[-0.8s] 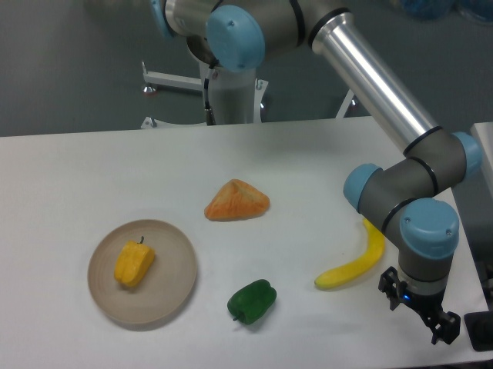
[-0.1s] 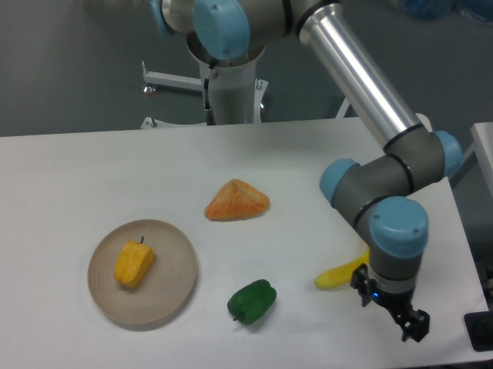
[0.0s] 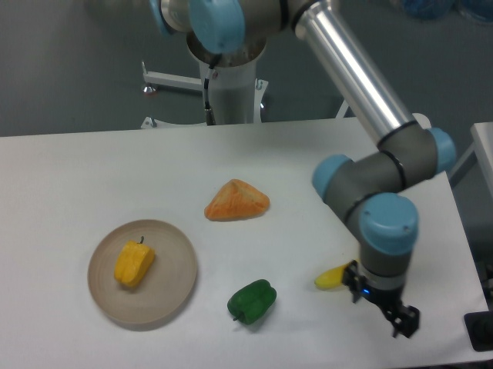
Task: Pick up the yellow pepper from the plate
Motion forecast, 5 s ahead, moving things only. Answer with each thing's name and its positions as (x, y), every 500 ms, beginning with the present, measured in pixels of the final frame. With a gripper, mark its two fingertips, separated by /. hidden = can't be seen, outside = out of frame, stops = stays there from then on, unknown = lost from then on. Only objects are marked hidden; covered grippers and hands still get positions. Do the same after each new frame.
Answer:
yellow bell pepper: (134, 264) (134, 264) (134, 264) (134, 264) (134, 264) (134, 264) (134, 264) (134, 264) (159, 268) (233, 271) (278, 272)
gripper: (403, 336)/(365, 304) (317, 290)/(278, 266) (232, 266)/(191, 252) (181, 258)/(141, 243) (158, 258)/(121, 243) (154, 256)/(117, 240) (153, 257)/(121, 243) (147, 257)/(127, 248) (158, 262)/(140, 254) (245, 264)/(228, 253) (308, 266)/(291, 254)

